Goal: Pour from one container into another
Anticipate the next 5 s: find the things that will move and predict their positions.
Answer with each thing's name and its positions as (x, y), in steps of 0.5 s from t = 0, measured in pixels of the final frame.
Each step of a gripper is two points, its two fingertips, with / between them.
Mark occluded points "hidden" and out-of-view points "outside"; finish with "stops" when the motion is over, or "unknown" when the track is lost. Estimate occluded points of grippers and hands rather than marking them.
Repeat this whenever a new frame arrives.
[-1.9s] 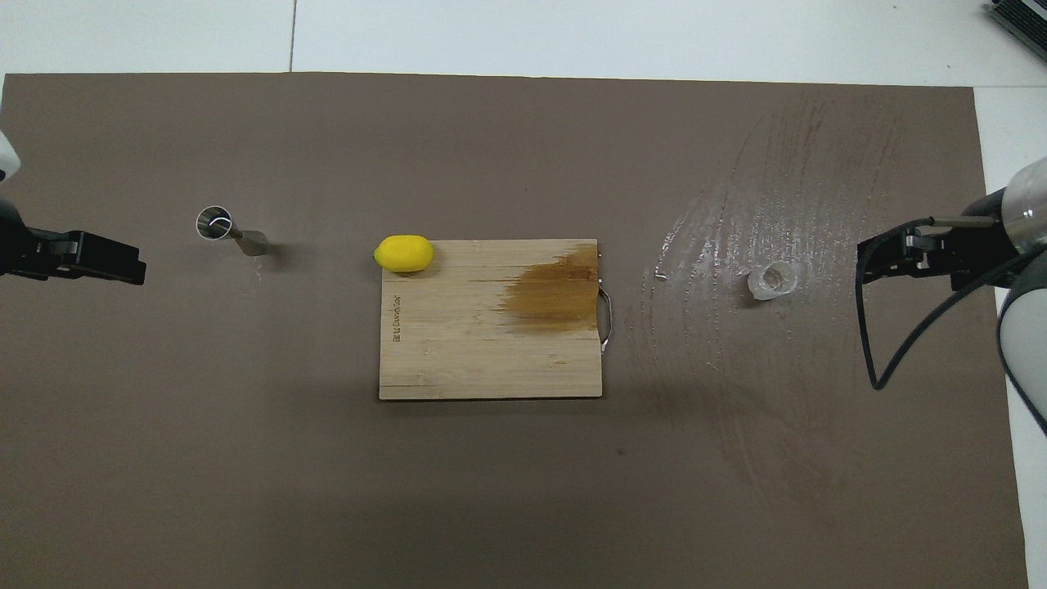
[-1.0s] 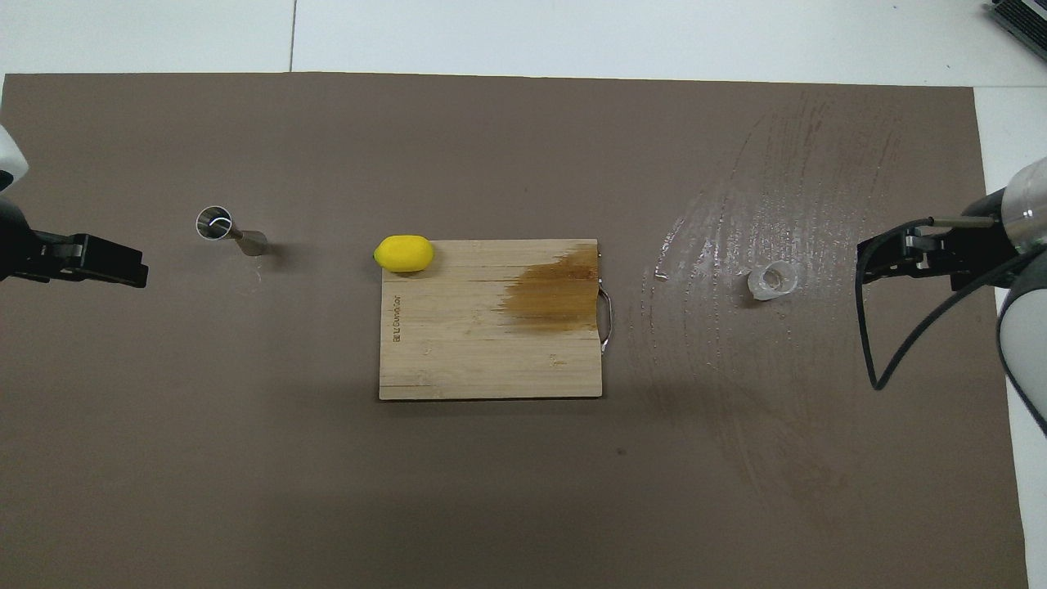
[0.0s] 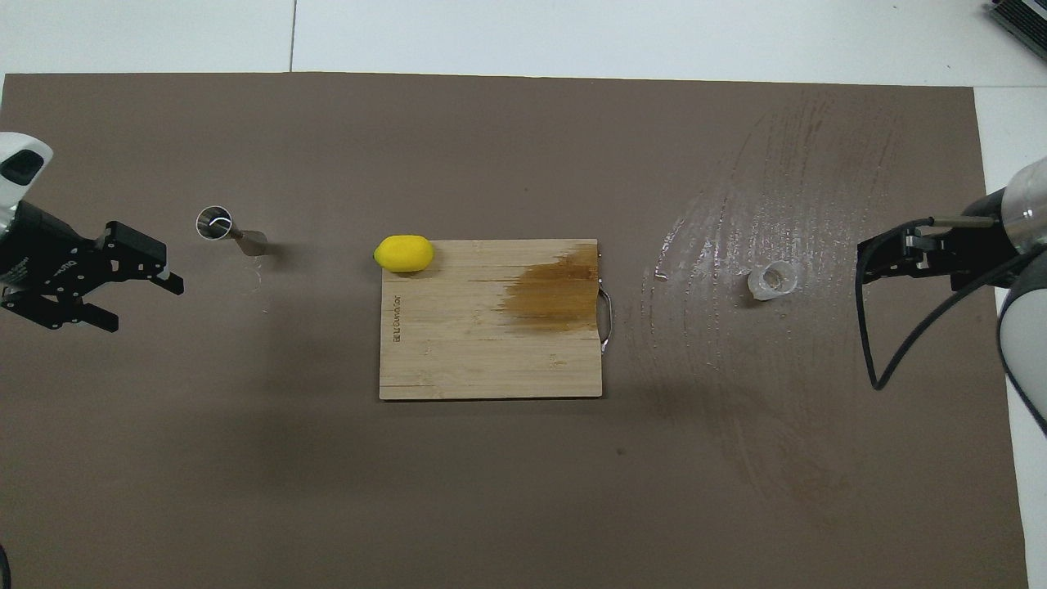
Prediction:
metal jigger: (231, 231) (231, 231) (231, 231) (231, 231) (231, 231) (232, 232) (244, 231) (324, 220) (471, 249) (556, 296) (569, 307)
robot's left gripper: (176, 287)/(114, 322) (155, 243)/(149, 312) (162, 207)/(193, 261) (182, 209)/(215, 256) (189, 207)/(224, 252) (208, 210)/(237, 247) (223, 215)/(241, 238) (299, 194)/(313, 223) (472, 223)/(487, 254) (565, 288)/(581, 318) (566, 288)/(582, 317)

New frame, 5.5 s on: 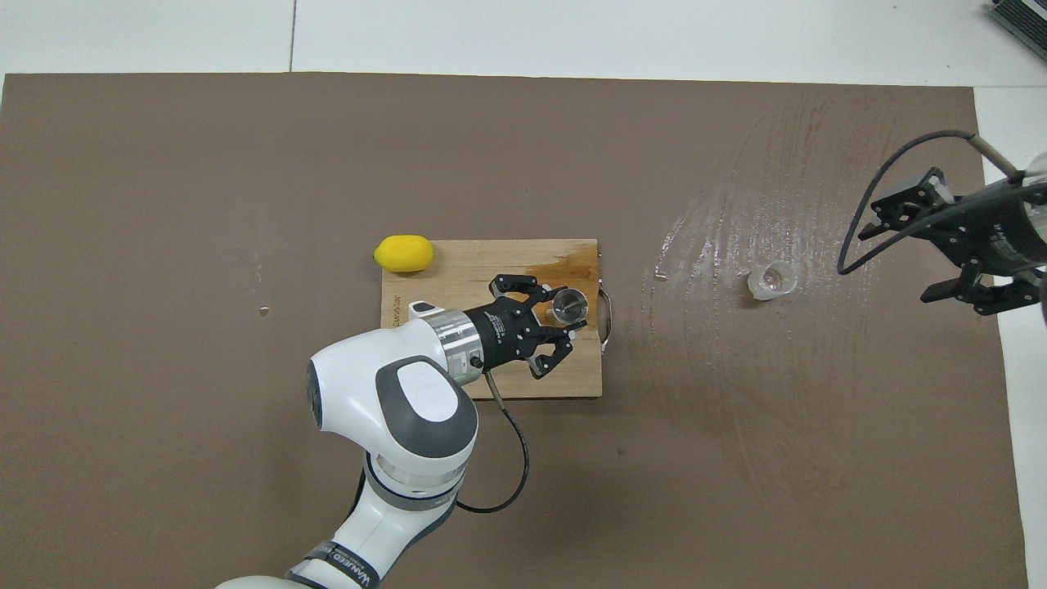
small clear cup: (772, 281) (772, 281) (772, 281) (772, 281) (772, 281) (772, 281) (771, 281) (760, 279) (682, 271) (619, 267) (596, 271)
robot's left gripper: (566, 290)/(582, 320) (562, 264)/(592, 324) (504, 202)/(522, 275) (379, 127)/(374, 200) (238, 131)/(214, 199) (199, 175)/(140, 218) (158, 240)/(81, 250) (154, 271)/(63, 268) (139, 276)/(49, 277) (130, 284)/(36, 284) (135, 287)/(42, 286)
robot's right gripper: (925, 290)/(867, 233) (901, 294)/(873, 227) (836, 285)/(823, 224) (804, 302)/(795, 246) (790, 308)/(781, 254) (779, 312)/(769, 259) (769, 304)/(763, 267) (764, 296)/(759, 266) (680, 288)/(675, 255) (619, 288)/(616, 254) (603, 292)/(597, 258)

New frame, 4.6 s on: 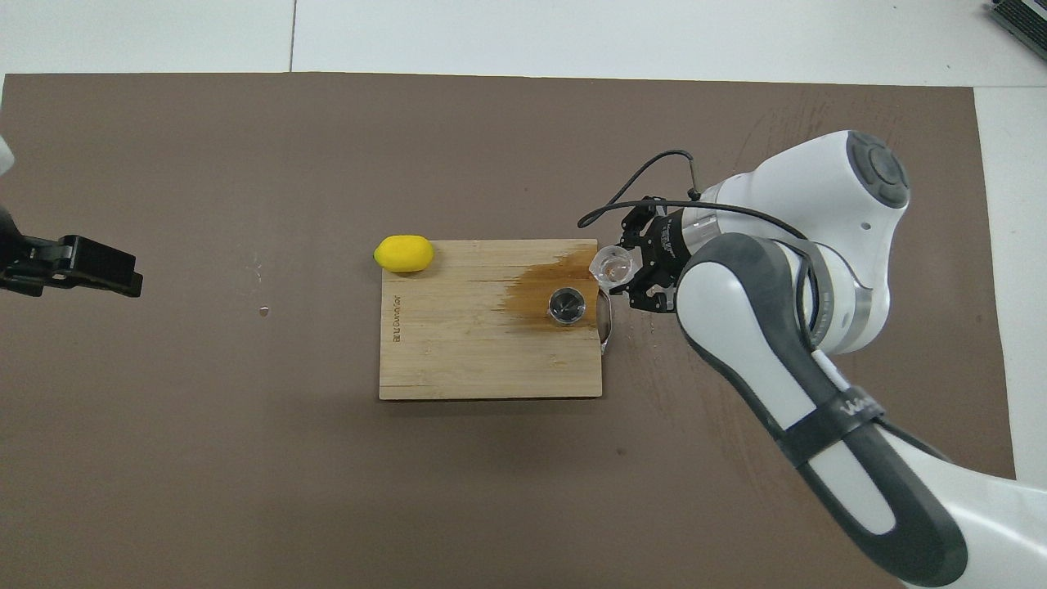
small clear cup: (612, 267) (593, 272) (585, 280) hidden hidden hidden (604, 279) (602, 280) hidden (586, 283) (630, 261)
robot's right gripper: (615, 289)/(611, 255) (604, 292)/(597, 257) (603, 295)/(592, 261) (612, 294)/(597, 262) (608, 292)/(591, 261) (608, 295)/(589, 265) (613, 295)/(591, 266) (609, 301)/(588, 271) (614, 302)/(596, 270) (607, 301)/(595, 267) (639, 281)/(636, 247)

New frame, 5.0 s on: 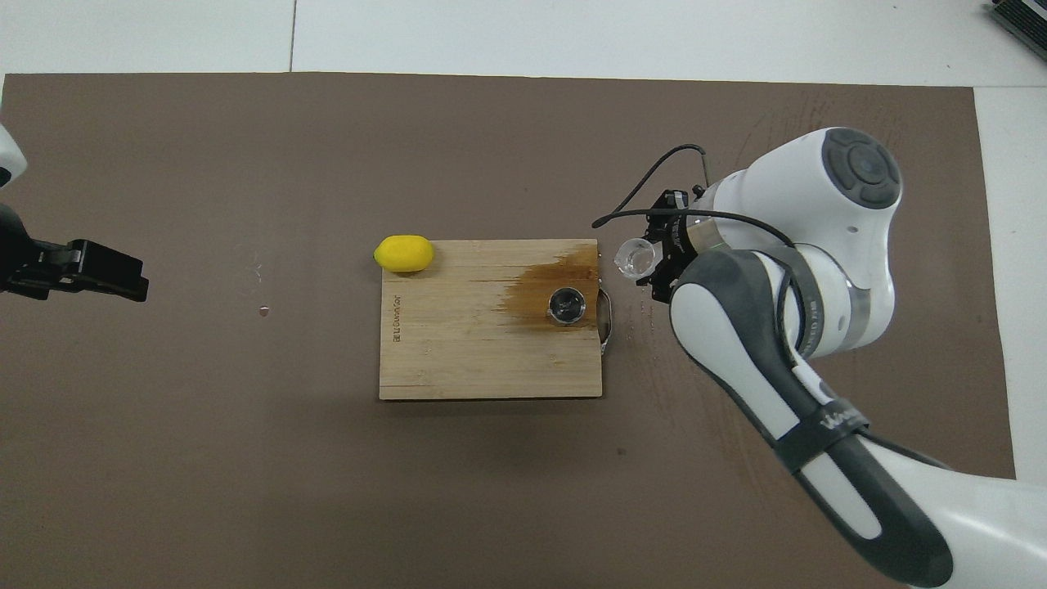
small clear cup: (635, 259) (727, 251) (783, 276) (795, 291) stops
robot's right gripper: (643, 280)/(640, 246) (723, 273)/(722, 240) (776, 293)/(773, 261) (788, 307)/(785, 277) (806, 319)/(801, 265) (870, 316)/(856, 258) (844, 313)/(793, 279) (815, 298)/(748, 286) (896, 273)/(812, 267) (907, 281)/(823, 277) (913, 273)/(827, 274)

